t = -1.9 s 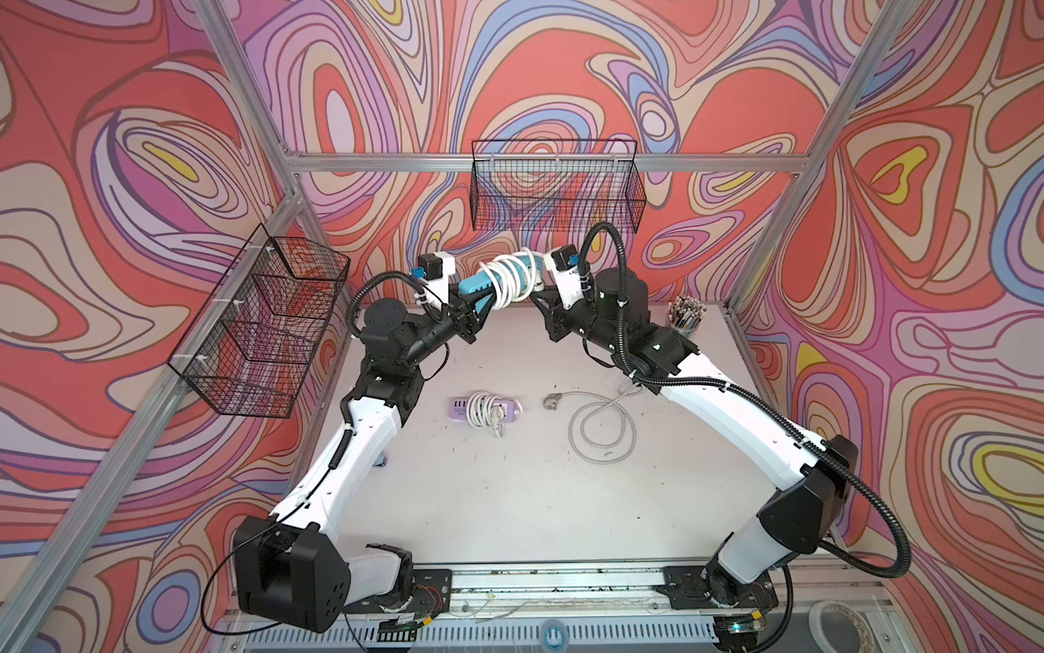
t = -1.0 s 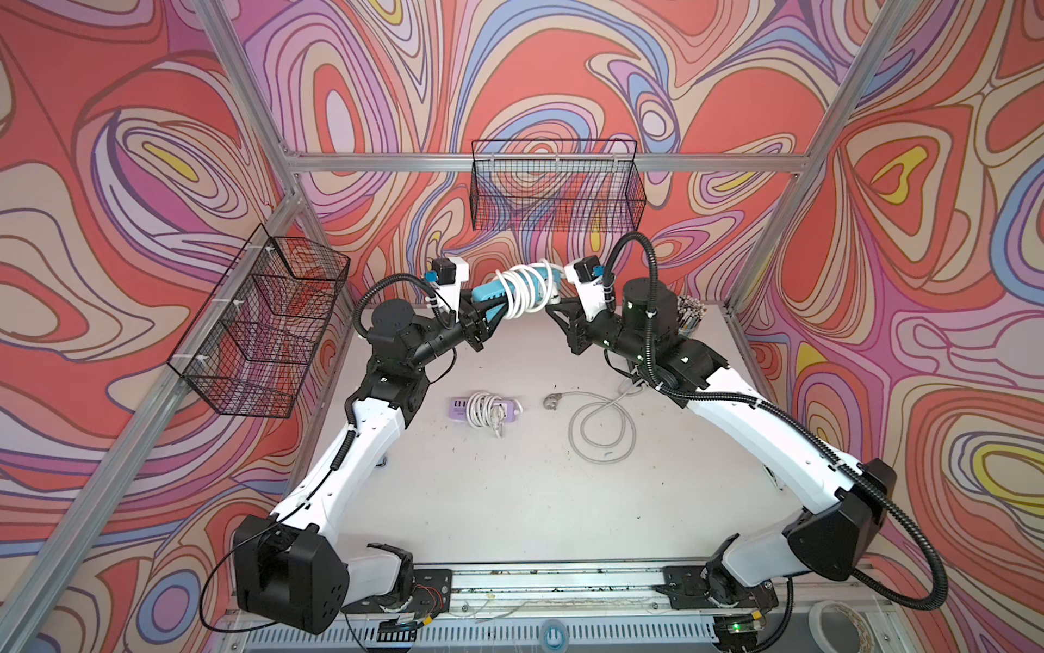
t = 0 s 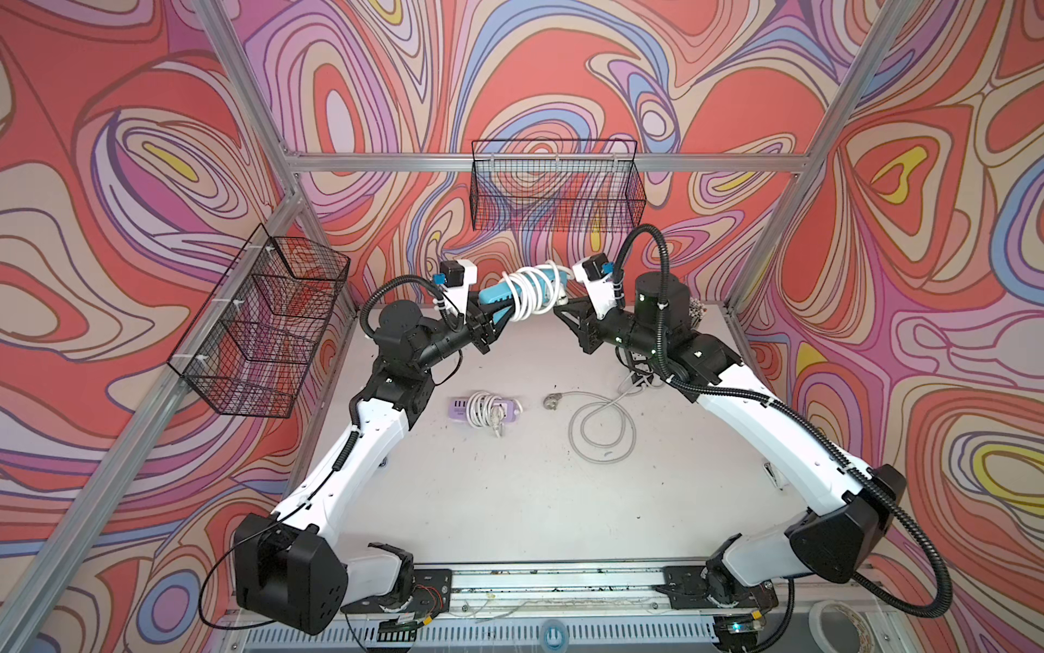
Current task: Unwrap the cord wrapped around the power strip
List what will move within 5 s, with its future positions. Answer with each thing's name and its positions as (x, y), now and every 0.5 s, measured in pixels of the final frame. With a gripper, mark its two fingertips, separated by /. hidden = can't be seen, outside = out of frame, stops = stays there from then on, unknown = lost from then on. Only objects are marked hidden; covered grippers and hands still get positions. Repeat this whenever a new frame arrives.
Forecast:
blue power strip: (524, 291) (520, 288) (516, 286) (513, 284) (519, 285) (526, 292) (514, 287) (502, 283) (508, 284) (507, 284) (474, 286)
white power cord: (533, 289) (529, 287) (526, 286) (522, 284) (529, 284) (537, 290) (525, 286) (512, 281) (518, 284) (517, 284) (485, 282)
robot's left gripper: (508, 292)/(518, 300) (496, 285)/(507, 292) (510, 290)/(520, 298) (498, 287)/(509, 295) (502, 288)/(513, 296) (508, 292)/(518, 299) (501, 289)/(511, 296) (484, 285)/(495, 291) (489, 288)/(500, 295) (491, 288)/(501, 295) (469, 280)/(481, 285)
robot's right gripper: (555, 309)/(558, 306) (542, 297)/(546, 295) (562, 304)/(566, 301) (541, 302)/(546, 299) (553, 301)/(556, 298) (566, 306)/(569, 303) (554, 304)/(557, 301) (532, 297)/(536, 294) (547, 299)/(551, 296) (544, 301)/(548, 298) (537, 306)/(540, 303)

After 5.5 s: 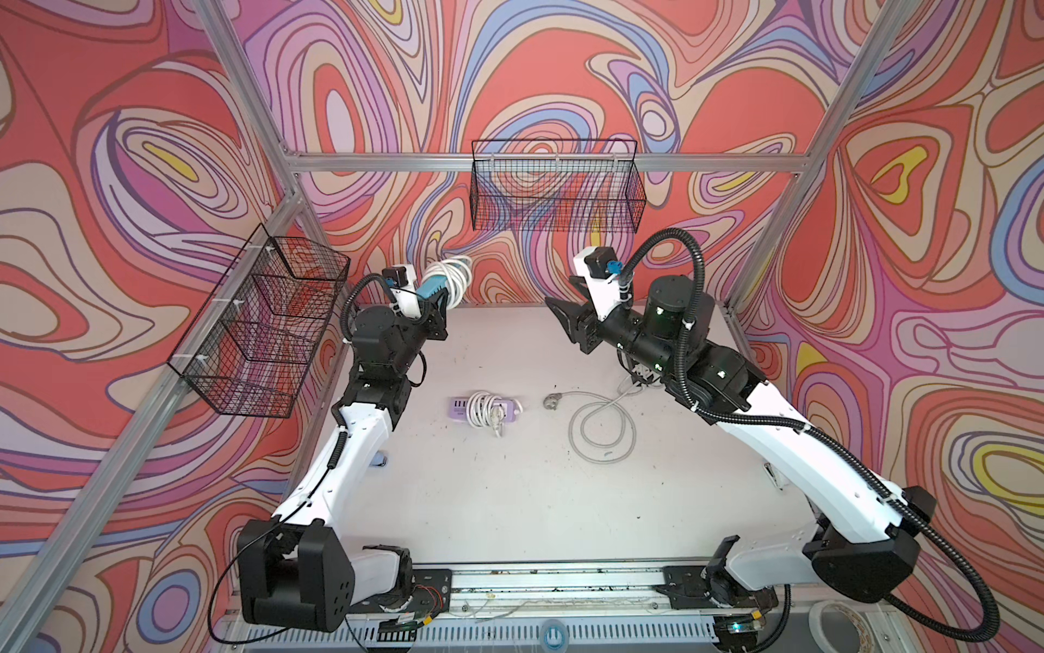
blue power strip: (437, 289) (444, 287) (467, 276) (488, 275) (499, 277) (507, 279) (512, 280) (521, 287) (534, 297) (522, 289) (504, 278)
white power cord: (450, 279) (462, 286) (483, 276) (507, 276) (517, 277) (524, 278) (530, 281) (539, 284) (552, 285) (542, 287) (527, 289)
robot's left gripper: (431, 289)/(444, 290) (438, 289)/(451, 290) (457, 281)/(468, 285) (475, 273)/(483, 280) (485, 277)/(491, 285) (490, 276)/(496, 285) (497, 279)/(502, 289) (501, 279)/(506, 289) (523, 295)/(528, 304) (498, 284)/(506, 292) (490, 278)/(499, 286)
robot's right gripper: (547, 299)/(569, 281) (540, 309)/(579, 277) (565, 304)/(598, 276) (557, 338)/(578, 303) (547, 338)/(562, 301) (536, 339)/(548, 304) (533, 330)/(535, 323) (551, 310)/(552, 309) (594, 235)/(594, 234) (614, 305)/(615, 304) (581, 355)/(582, 354)

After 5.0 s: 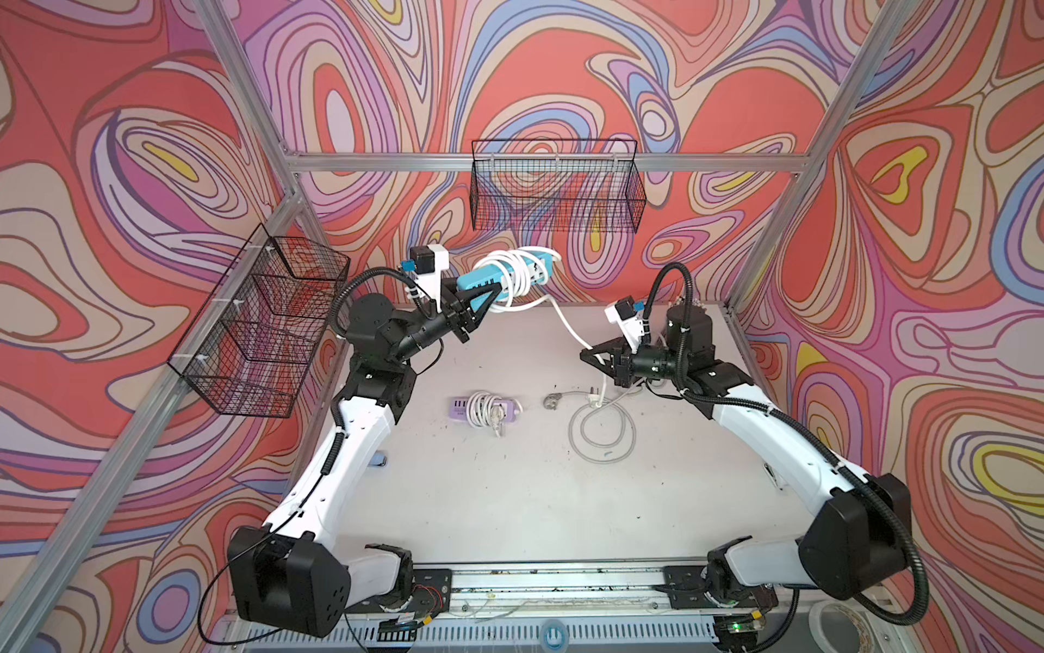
blue power strip: (504, 278) (523, 285) (543, 293) (554, 303) (555, 310) (498, 285) (468, 273) (468, 275) (481, 278) (492, 281) (501, 284)
white power cord: (527, 289) (542, 290) (556, 290) (573, 283) (595, 271) (546, 273) (528, 285) (531, 294) (542, 300) (550, 308) (557, 312)
robot's left gripper: (490, 278)/(499, 286) (490, 276)/(498, 284) (520, 285)/(524, 293) (540, 299)/(543, 307) (540, 306)/(545, 313) (480, 281)/(491, 288) (458, 278)/(471, 284) (459, 275)/(471, 281) (470, 281)/(481, 286) (482, 285)/(493, 291) (488, 288)/(498, 294)
robot's right gripper: (581, 355)/(582, 354) (563, 369)/(564, 369) (546, 326)/(546, 326) (600, 240)/(601, 240) (668, 196)/(669, 195) (672, 262)/(672, 261) (670, 346)/(671, 346) (675, 385)/(676, 385) (680, 397)/(680, 397) (670, 391)/(692, 403) (679, 326)/(712, 337)

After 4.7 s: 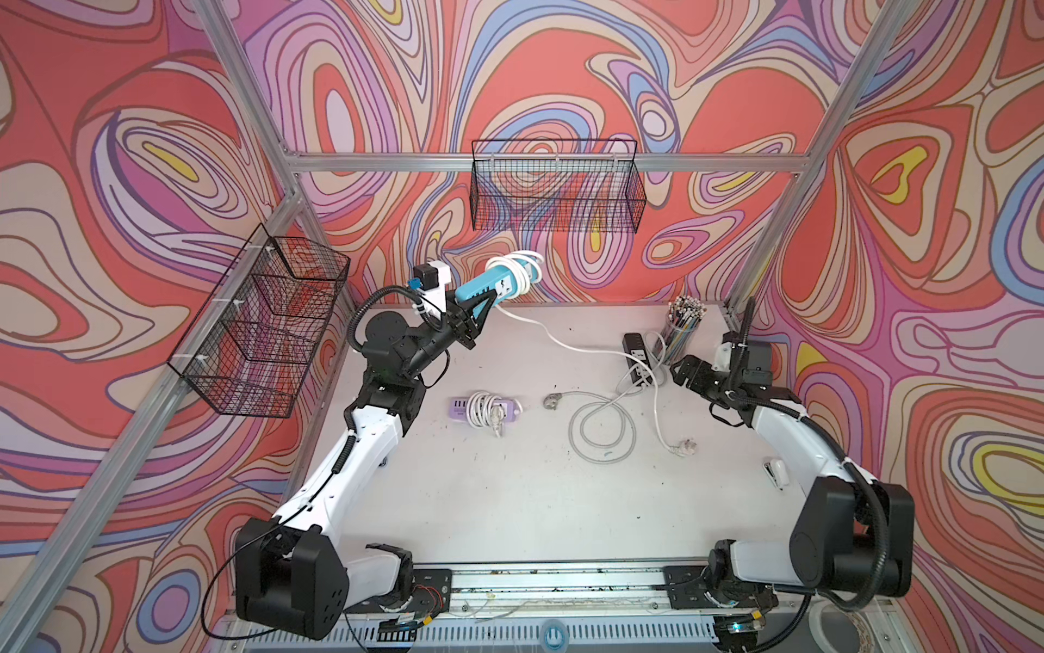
blue power strip: (494, 282) (505, 285) (512, 286) (516, 286) (517, 286) (521, 286) (529, 291) (513, 287) (499, 278) (526, 285) (570, 323)
white power cord: (551, 310) (561, 313) (565, 313) (567, 312) (566, 313) (570, 312) (585, 316) (579, 308) (568, 316) (581, 327) (619, 319)
robot's left gripper: (483, 286)/(494, 292) (494, 289)/(504, 296) (501, 286)/(510, 294) (503, 286)/(512, 294) (503, 287)/(512, 294) (505, 286)/(513, 295) (517, 291)/(524, 299) (499, 285)/(508, 292) (478, 277)/(488, 284) (511, 282)/(516, 289) (561, 322)/(564, 332)
robot's right gripper: (673, 368)/(704, 385) (643, 318)/(672, 318) (563, 327)/(577, 304) (532, 336)/(548, 307) (533, 321)/(537, 315) (544, 308)/(544, 307) (588, 234)/(589, 233) (611, 268)/(612, 267) (593, 337)/(594, 336) (574, 339)/(574, 339) (614, 219)/(615, 219)

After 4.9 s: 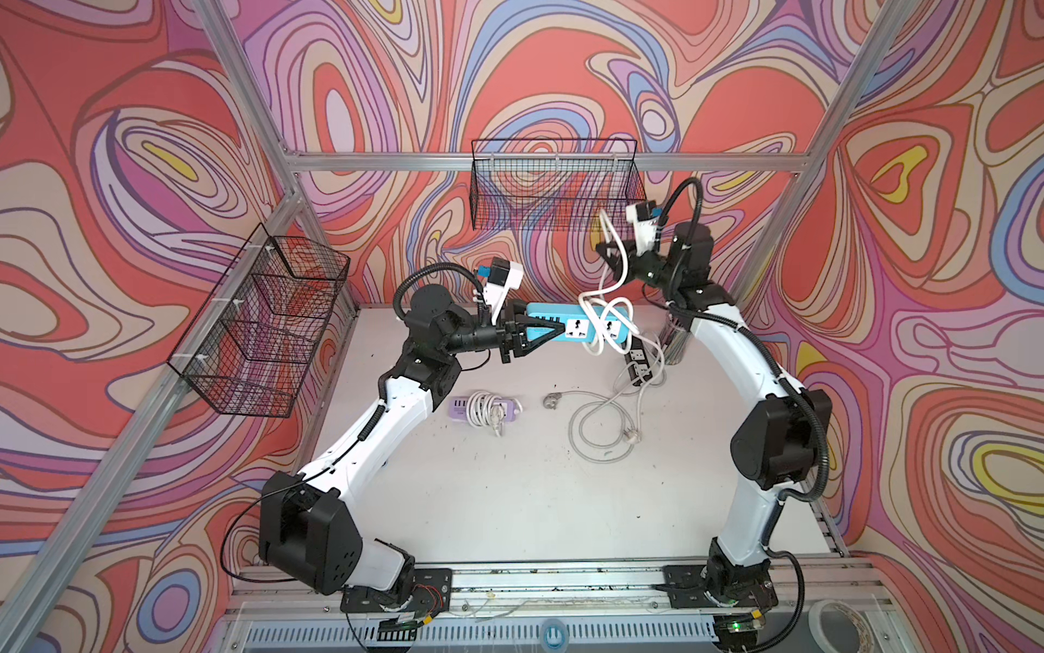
blue power strip: (576, 323) (548, 323) (505, 300) (462, 276) (460, 276) (465, 275) (490, 276) (511, 276) (513, 276) (514, 276) (505, 272)
white power cord: (617, 323) (630, 302) (608, 315) (587, 328) (582, 339) (581, 345) (592, 350) (604, 352) stops
robot's left gripper: (560, 317)/(563, 327) (541, 319)/(548, 327) (476, 290)/(488, 295) (453, 282)/(467, 286) (452, 281)/(465, 285) (459, 280)/(472, 285) (482, 275)/(491, 281) (500, 277)/(506, 284) stops
robot's right gripper: (599, 247)/(599, 247) (676, 208)/(677, 208) (701, 294)/(702, 294) (678, 360)/(678, 360) (649, 383)/(649, 383) (635, 350)/(667, 352) (567, 325)/(582, 301) (536, 332)/(545, 310) (541, 318)/(542, 318) (572, 262)/(573, 262) (598, 214)/(599, 213)

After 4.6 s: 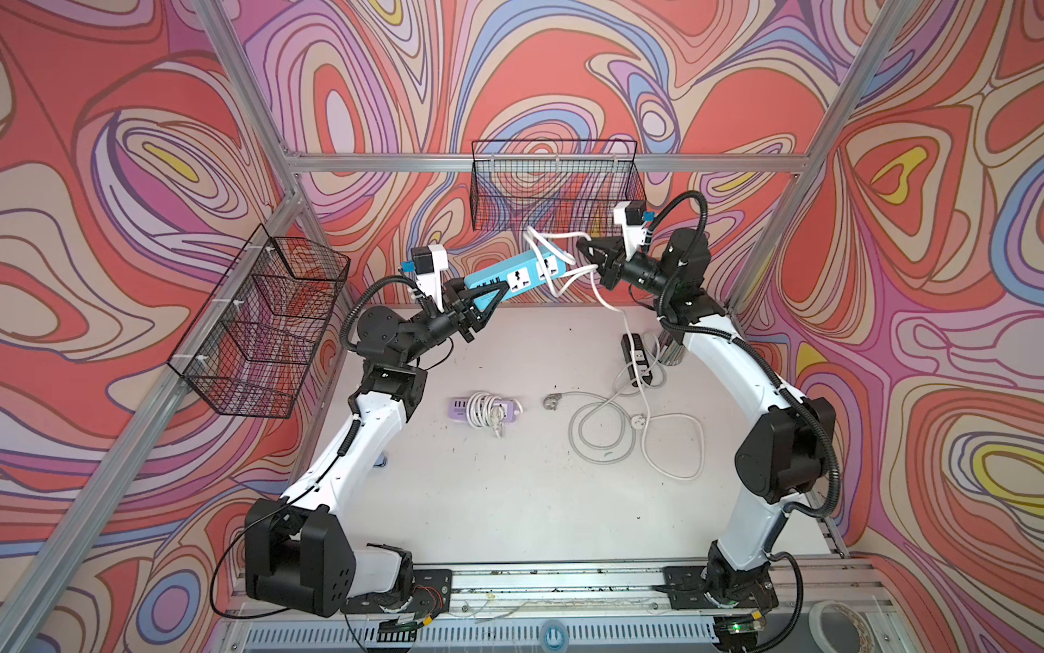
blue power strip: (514, 276) (502, 271) (489, 265) (452, 252) (442, 251) (445, 252) (453, 255) (469, 258) (497, 264) (506, 271) (512, 273)
white power cord: (613, 341) (605, 348) (597, 355) (576, 365) (572, 367) (572, 370) (574, 376) (579, 381) (588, 382) stops
robot's left gripper: (501, 277)/(507, 284) (502, 277)/(509, 285) (482, 270)/(490, 276) (429, 255)/(441, 262) (427, 257)/(439, 263) (425, 258)/(437, 263) (431, 259)/(442, 264) (460, 264)/(469, 269) (483, 270)/(491, 277) (492, 273)/(499, 280) (496, 273)/(503, 280)
robot's right gripper: (579, 242)/(579, 241) (615, 212)/(615, 211) (636, 282)/(637, 281) (606, 367)/(607, 367) (608, 393)/(609, 393) (609, 396)/(610, 396) (596, 370)/(623, 367) (576, 329)/(598, 307) (523, 316)/(539, 286) (520, 296)/(521, 296) (533, 283)/(533, 282)

